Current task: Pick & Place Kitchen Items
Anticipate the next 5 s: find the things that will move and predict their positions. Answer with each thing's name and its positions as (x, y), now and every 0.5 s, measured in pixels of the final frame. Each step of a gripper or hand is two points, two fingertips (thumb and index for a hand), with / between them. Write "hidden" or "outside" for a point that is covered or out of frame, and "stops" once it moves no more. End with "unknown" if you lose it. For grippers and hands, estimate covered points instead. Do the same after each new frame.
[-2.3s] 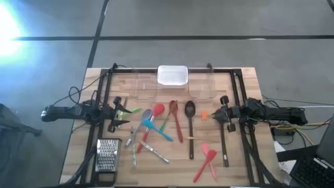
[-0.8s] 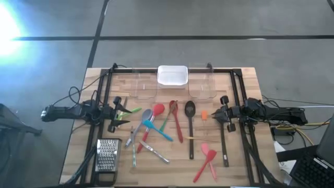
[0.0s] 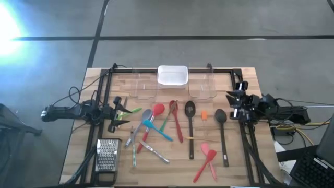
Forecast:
gold knife: (201, 139) (201, 139) (201, 139) (201, 139) (201, 139) (201, 139) (201, 139) (201, 139) (202, 138) (200, 125) (191, 95)
robot's left gripper: (133, 114)/(131, 122) (133, 114)/(131, 122) (133, 114)/(131, 122) (126, 103)/(125, 113) (128, 99)/(128, 109) (127, 96)/(129, 105) (128, 97)/(129, 106) (127, 96)/(129, 105) stops
robot's right gripper: (225, 95)/(225, 92) (208, 97)/(209, 93) (204, 97)/(204, 95) (203, 98)/(203, 95) (203, 111)/(203, 109) (201, 125)/(201, 121) (200, 135)/(200, 131) (199, 141)/(199, 137) (198, 139)/(198, 139) (195, 129)/(195, 128) (184, 89)/(184, 89)

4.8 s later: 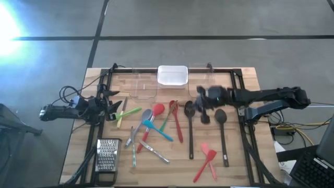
gold knife: (195, 109) (184, 76) (180, 75) (179, 75) (177, 76) (176, 76) (175, 78) stops
robot's right gripper: (187, 107)/(187, 106) (179, 78)/(179, 77) (177, 77)/(177, 77) (177, 77)/(177, 77) (175, 77)/(175, 77) (173, 77)/(173, 77) (173, 80)/(174, 80) (172, 80)/(173, 77) (174, 77)/(176, 73) (176, 83)/(177, 80) (165, 113)/(164, 110)

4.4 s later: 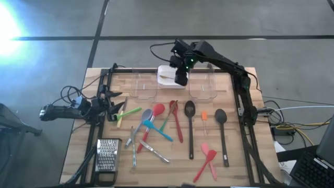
blue silicone spoon: (156, 130) (156, 130) (156, 130) (156, 130) (156, 130) (156, 130) (156, 130) (156, 130) (157, 129) (159, 117) (158, 87)
robot's left gripper: (127, 95)/(129, 104) (127, 95)/(129, 104) (127, 95)/(129, 104) (130, 97)/(132, 105) (146, 100)/(147, 108) (158, 108)/(157, 116) (163, 121)/(159, 128) (159, 124)/(156, 131) (158, 127)/(156, 131) (160, 126)/(160, 127) (160, 88)/(160, 89)
robot's right gripper: (176, 79)/(177, 76) (168, 108)/(168, 105) (162, 119)/(162, 117) (171, 116)/(171, 112) (187, 99)/(188, 97) (199, 93)/(200, 90) stops

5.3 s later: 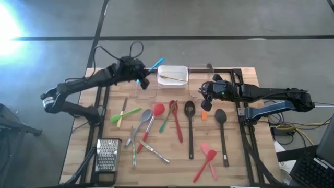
blue silicone spoon: (149, 71) (148, 73) (146, 77) (146, 81) (147, 85) (148, 88) stops
robot's left gripper: (149, 72)/(150, 73) (147, 76)/(148, 76) (145, 80)/(146, 80) (145, 83)/(146, 84) (147, 85)/(148, 85) (144, 82)/(149, 85) (139, 74)/(144, 78) (134, 89)/(137, 96) (134, 103)/(136, 111) (134, 102)/(136, 110) (132, 95)/(135, 102)
robot's right gripper: (198, 91)/(199, 89) (199, 90)/(200, 88) (199, 90)/(200, 88) (199, 90)/(200, 88) (199, 90)/(200, 88) (199, 90)/(200, 88) (200, 91)/(201, 89) (200, 91)/(201, 89) (200, 91)/(201, 89) (207, 100)/(208, 99) (215, 105)/(216, 104)

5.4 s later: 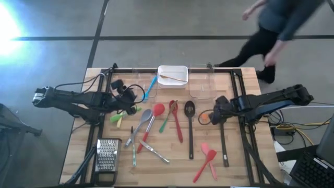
solid black serving spoon: (222, 134) (222, 134) (223, 134) (225, 133) (226, 130) (227, 114) (222, 100) (219, 91) (211, 87) (208, 86) (207, 85)
hand on the right: (265, 63)/(267, 66) (194, 41)/(197, 44) (145, 32)/(148, 35) (101, 26)/(104, 29) (68, 19)/(71, 23) (42, 14)/(46, 17) (26, 13)/(30, 17) (12, 13)/(16, 17) outside outside outside
robot's left gripper: (133, 88)/(137, 94) (137, 78)/(140, 84) (140, 79)/(143, 86) (142, 83)/(146, 90) (140, 83)/(144, 89) (138, 84)/(142, 90) (143, 86)/(146, 93) (124, 85)/(128, 91) (122, 87)/(125, 94) (123, 87)/(126, 93) (127, 88)/(130, 94)
robot's right gripper: (216, 115)/(218, 114) (222, 126)/(226, 125) (221, 128)/(226, 127) (220, 126)/(224, 124) (223, 122)/(223, 122) (219, 104)/(220, 104) (218, 91)/(218, 91) (211, 84)/(211, 84) (204, 85)/(204, 84) (199, 82)/(199, 82) (200, 82)/(200, 82)

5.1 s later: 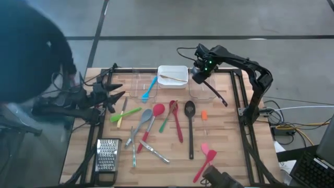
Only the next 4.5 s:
robot's left gripper: (127, 87)/(130, 93) (132, 86)/(135, 93) (135, 88)/(138, 95) (136, 89)/(138, 96) (136, 89)/(138, 96) (139, 91)/(141, 99) (140, 97)/(141, 104) (140, 100)/(140, 108) (138, 102)/(139, 109) (140, 110)/(140, 117)
robot's right gripper: (200, 81)/(200, 81) (199, 83)/(199, 83) (198, 85)/(198, 85) (198, 85)/(199, 85) (200, 82)/(202, 80) (201, 85)/(202, 84) (200, 107)/(200, 106) (203, 120)/(203, 119) stops

